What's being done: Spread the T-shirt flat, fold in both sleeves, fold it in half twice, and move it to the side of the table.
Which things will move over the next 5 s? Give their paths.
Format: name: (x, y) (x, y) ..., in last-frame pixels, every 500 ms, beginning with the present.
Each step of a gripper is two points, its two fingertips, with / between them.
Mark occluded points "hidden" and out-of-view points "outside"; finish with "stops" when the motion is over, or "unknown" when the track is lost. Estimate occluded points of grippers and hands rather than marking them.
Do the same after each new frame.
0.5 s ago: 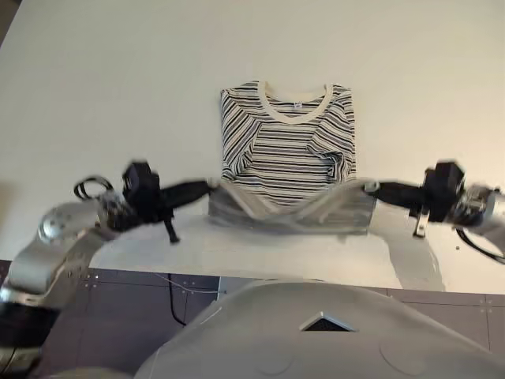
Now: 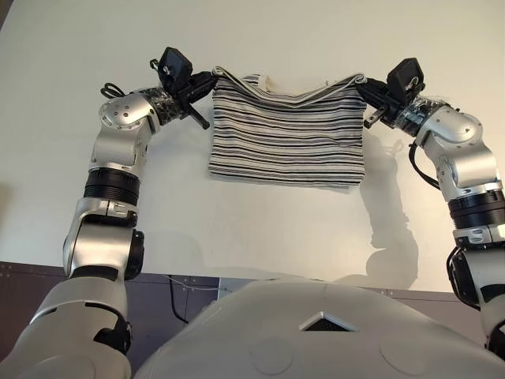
striped T-shirt: (288, 132) (299, 134) (310, 137) (298, 170) (295, 175) (293, 174) (290, 174) stops
left gripper: (219, 77)/(217, 73) (181, 81)/(176, 80) (144, 85)/(135, 87) (151, 121)/(140, 121) (165, 117)/(153, 116) (187, 118)/(176, 115) (213, 155)/(207, 159) (224, 214)/(226, 237) (234, 209)/(231, 230) (236, 215)/(233, 226) (235, 211)/(233, 213)
right gripper: (356, 84)/(358, 81) (369, 95)/(368, 104) (382, 105)/(377, 127) (324, 195)/(325, 219) (344, 140)/(337, 166) (359, 87)/(345, 114) (350, 118)/(341, 145) (348, 197)/(352, 228) (335, 208)/(342, 231) (332, 216)/(337, 228) (332, 214)/(334, 215)

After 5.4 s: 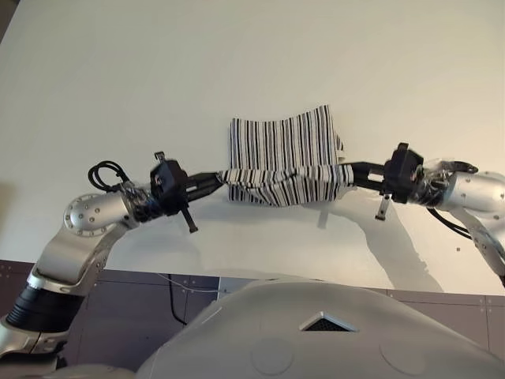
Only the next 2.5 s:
striped T-shirt: (284, 161) (282, 150) (281, 128) (294, 115) (425, 119) (478, 123)
left gripper: (225, 179)/(224, 174) (229, 139)/(227, 135) (223, 107)/(214, 101) (185, 81)/(176, 84) (149, 23)/(133, 24) outside
right gripper: (343, 178)/(343, 170) (328, 130)/(330, 125) (318, 99)/(333, 84) (275, 119)/(293, 102) (435, 84)/(444, 60) outside

